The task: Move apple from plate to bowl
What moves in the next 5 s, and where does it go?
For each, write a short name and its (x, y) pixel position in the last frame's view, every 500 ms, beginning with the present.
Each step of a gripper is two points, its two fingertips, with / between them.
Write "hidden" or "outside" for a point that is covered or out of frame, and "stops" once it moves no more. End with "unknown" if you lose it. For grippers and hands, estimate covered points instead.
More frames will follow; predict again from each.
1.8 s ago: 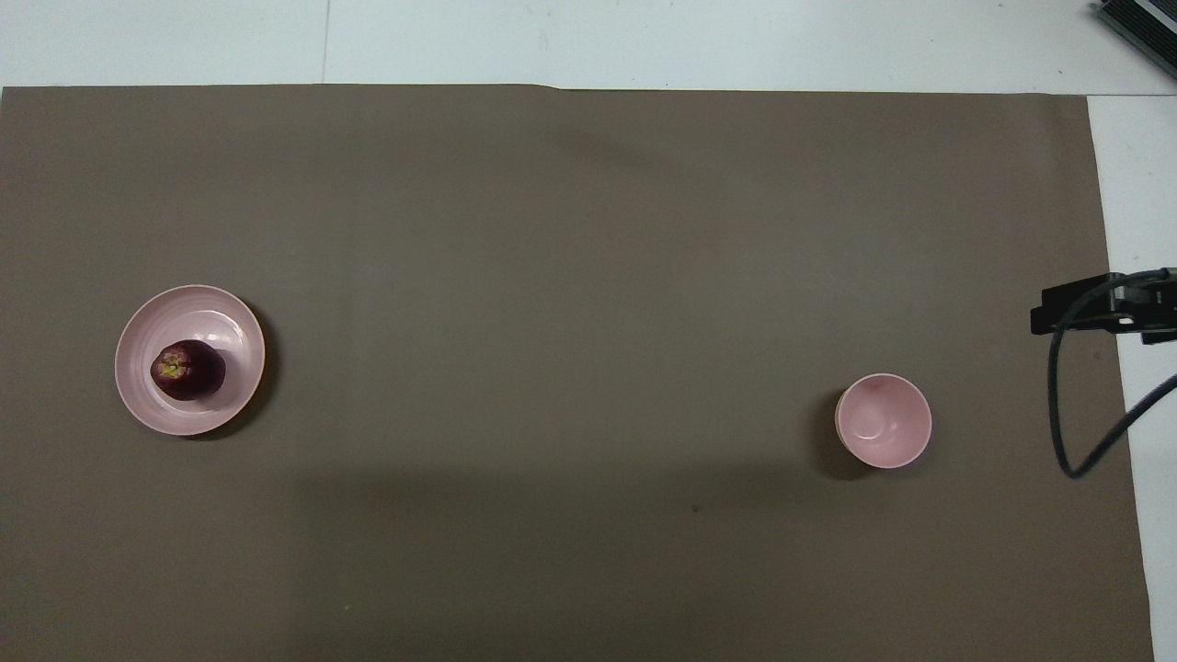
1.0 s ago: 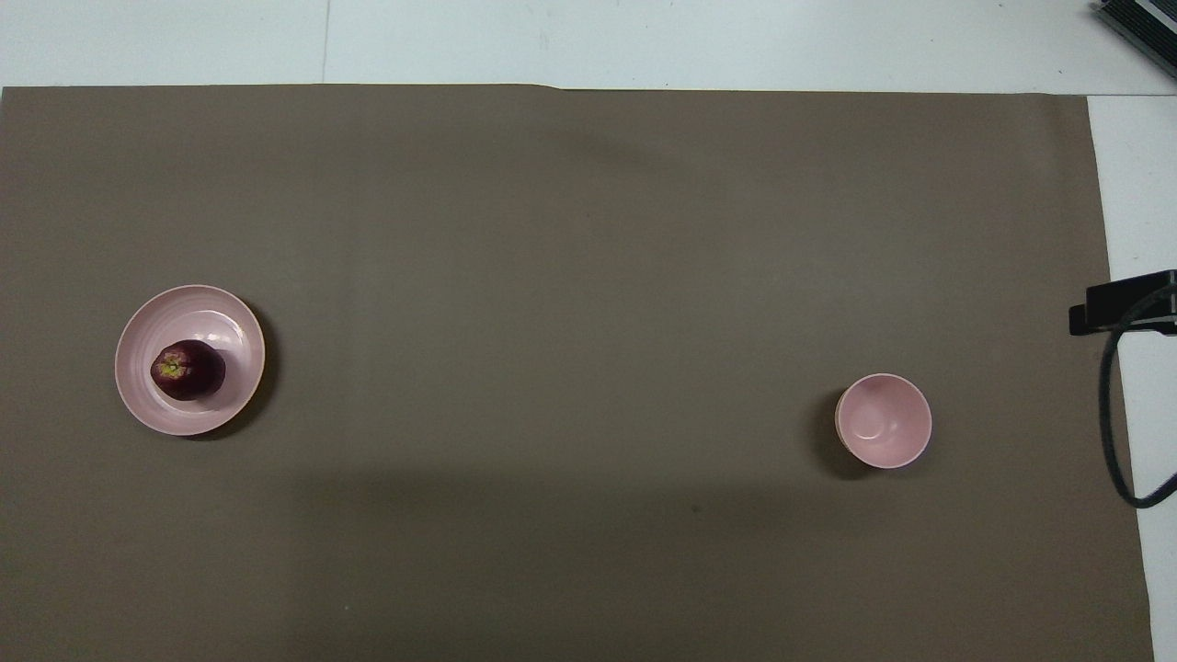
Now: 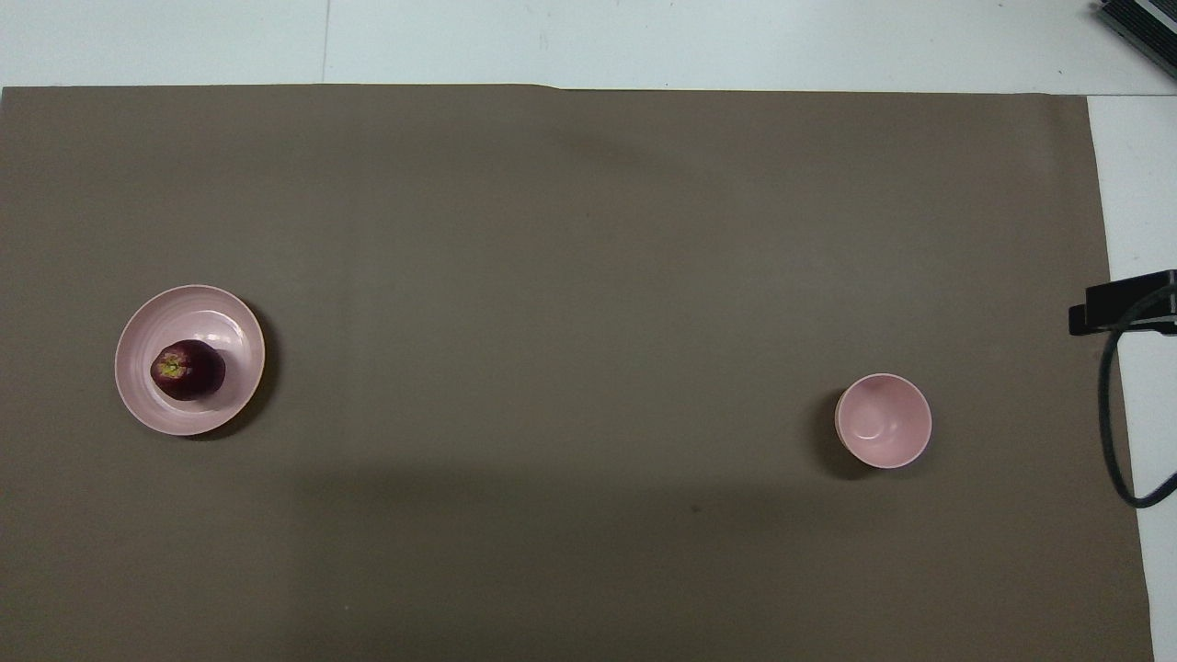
dark red apple: (188, 370) (188, 370) (188, 370) (188, 370) (188, 370) (170, 334) (298, 312) (400, 302) (471, 319) (501, 332) (507, 331)
robot's left gripper: outside (115, 302)/(23, 302) (191, 329)/(115, 328) (219, 360)/(152, 362) (218, 367)/(164, 368) (197, 333)/(142, 332) (337, 306)/(290, 310) (452, 303)/(407, 305) (503, 319)/(457, 315) (532, 334)/(484, 328) (537, 329)/(490, 322)
robot's right gripper: outside/(1080, 321) outside/(1092, 324) (1103, 340)/(998, 316) (968, 336)/(881, 306) (862, 365)/(791, 321) (751, 367)/(690, 309) (644, 361)/(597, 291) (581, 344)/(555, 266) (547, 360)/(522, 288) (526, 361)/(501, 288) (515, 364)/(491, 296)

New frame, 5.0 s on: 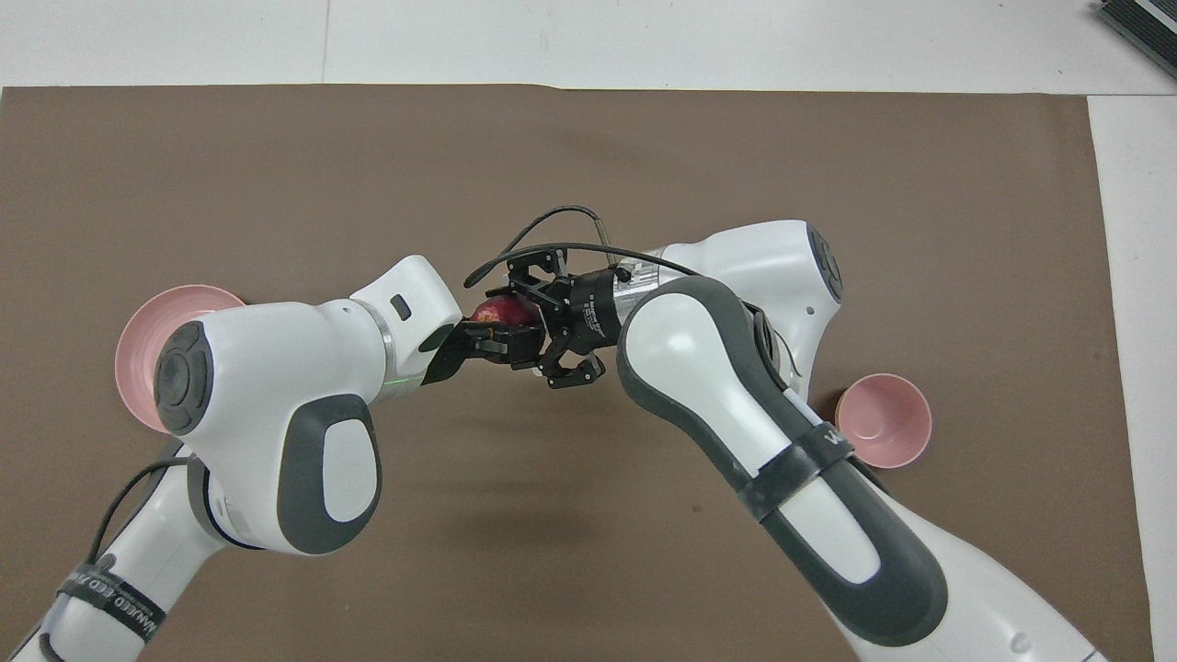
dark red apple: (508, 331) (508, 329) (513, 327) (544, 324) (594, 327) (802, 317) (887, 320) (886, 371) (883, 410) stops
robot's left gripper: (537, 329)/(490, 322) (539, 327)/(492, 320) (539, 313)/(475, 307) (457, 326)/(393, 319) (247, 302)/(160, 285) outside outside outside stops
robot's right gripper: (514, 361)/(491, 297) (515, 357)/(493, 297) (518, 355)/(498, 298) (554, 352)/(531, 297) (674, 340)/(630, 305) (815, 305)/(763, 303) (904, 303)/(850, 311) (904, 367)/(852, 376) (896, 398)/(848, 406) (939, 375)/(871, 383) (1023, 320)/(941, 324)

